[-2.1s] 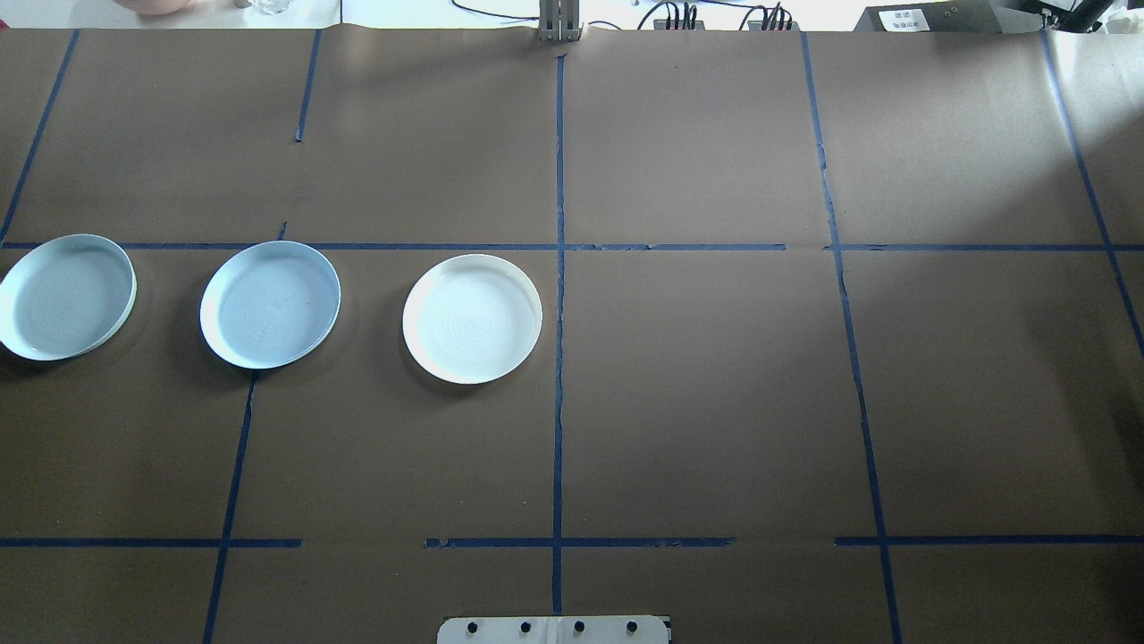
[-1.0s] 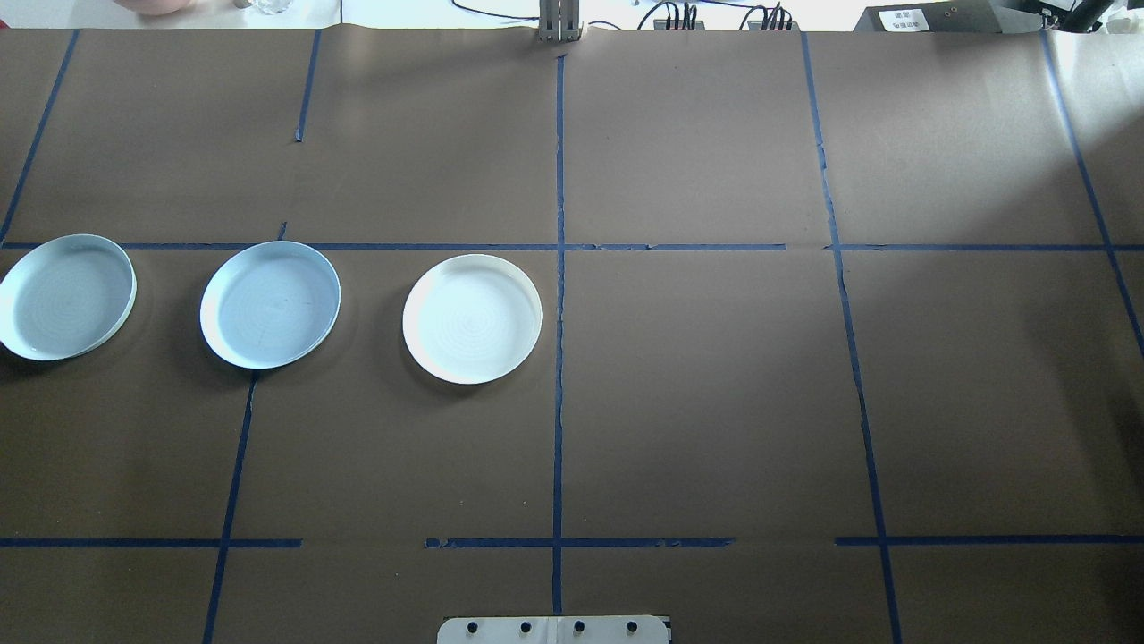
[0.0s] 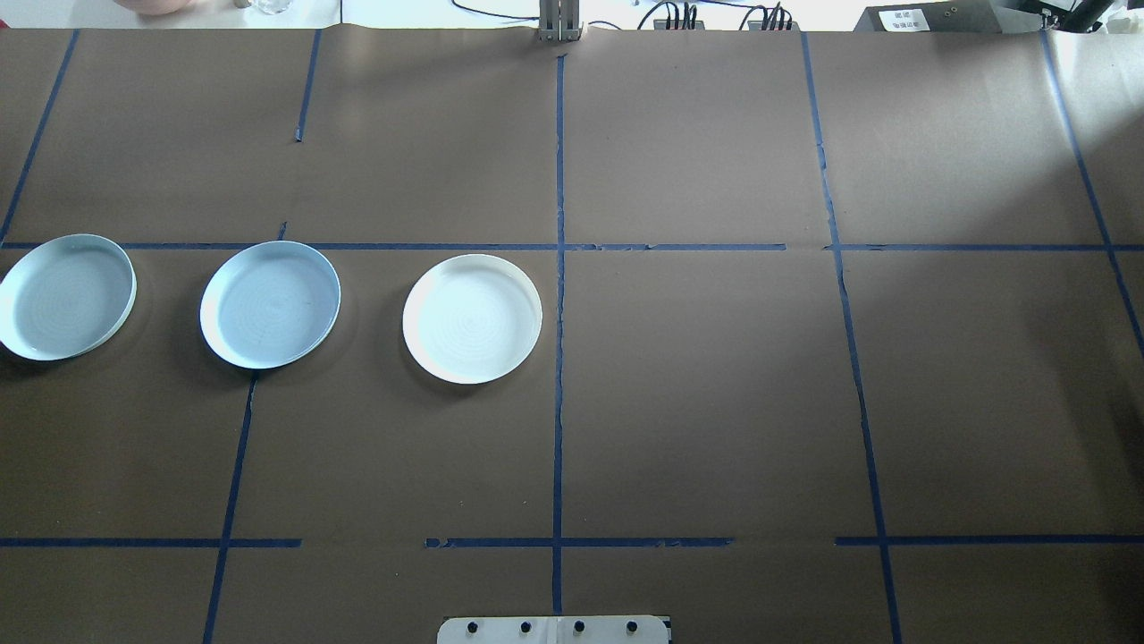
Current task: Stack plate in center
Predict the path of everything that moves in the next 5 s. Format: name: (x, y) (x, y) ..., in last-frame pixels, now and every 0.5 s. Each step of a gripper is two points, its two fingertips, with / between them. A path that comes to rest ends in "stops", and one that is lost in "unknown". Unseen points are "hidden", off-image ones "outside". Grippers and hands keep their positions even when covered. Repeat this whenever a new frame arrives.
pale blue plate: (64, 297) (64, 297) (64, 297) (64, 297) (64, 297) (65, 297) (78, 294) (100, 281) (149, 256) (204, 269) (242, 276)
robot gripper: outside outside outside (30, 288)/(0, 299) (27, 293)/(1, 302) (14, 295)/(2, 300) (21, 289)/(15, 292) (45, 274)/(38, 278) (92, 249)/(87, 254) (147, 265)/(142, 270) (185, 271)/(179, 276)

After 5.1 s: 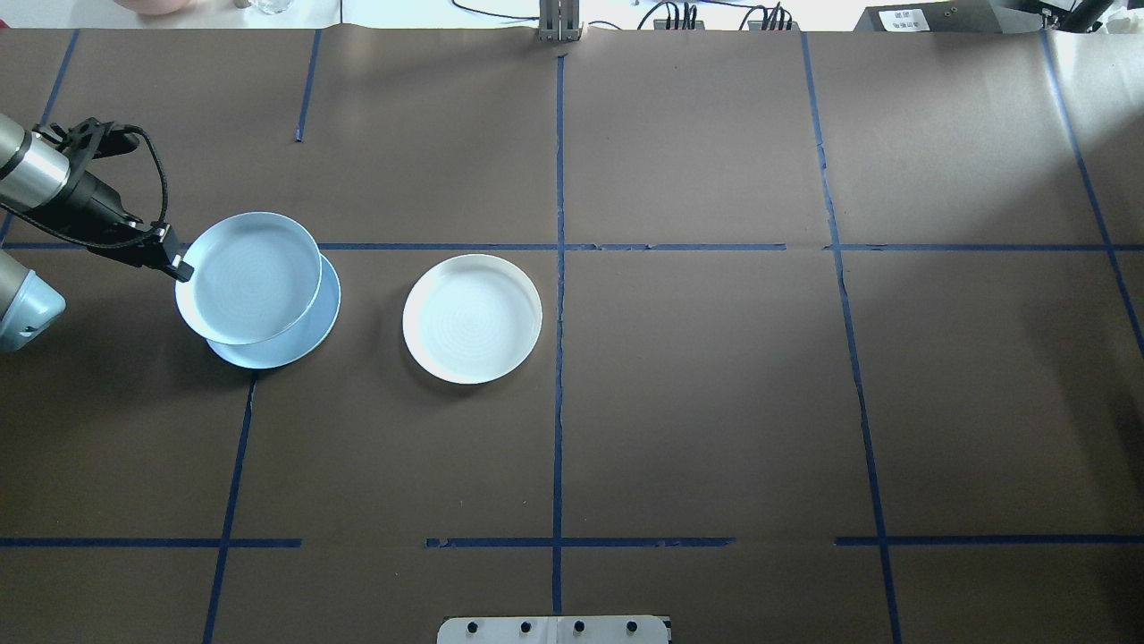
pale blue plate: (248, 277) (262, 289) (269, 300) stops
white plate: (472, 318) (472, 318) (472, 318) (472, 318) (472, 318) (472, 318) (472, 318) (472, 318) (477, 318) (480, 305) (422, 290)
robot gripper: (191, 272)/(186, 277) (206, 278)/(198, 283) (213, 280)/(203, 286) (227, 274)/(178, 279) (282, 256)/(229, 266) (376, 279)/(322, 294) (421, 296)/(369, 312) (431, 306)/(388, 319) (423, 316)/(408, 323) (419, 309)/(413, 314) (359, 294)/(354, 300)

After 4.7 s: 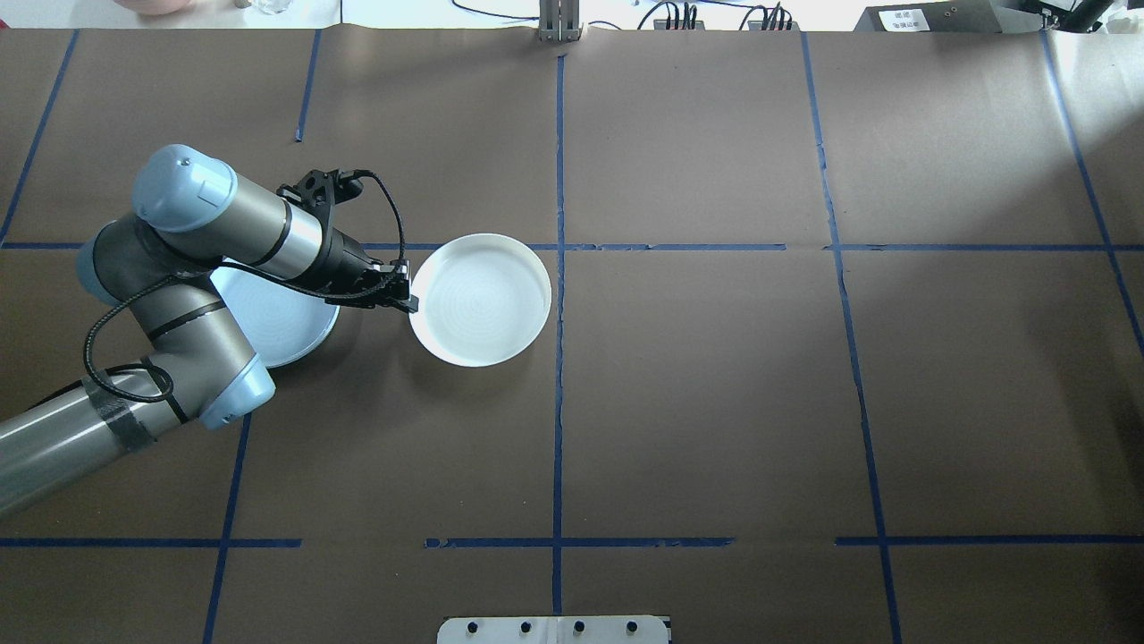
white plate: (481, 299) (388, 285) (310, 279) (273, 289) (266, 290) (256, 286) (255, 281) (266, 299) stops
robot gripper: (418, 304)/(413, 310) (325, 289)/(320, 294) (248, 282)/(242, 287) (210, 288)/(205, 293) (203, 290)/(198, 295) (194, 286)/(188, 291) (193, 281)/(188, 286) (196, 279)/(176, 288) (157, 248)/(106, 257) outside outside

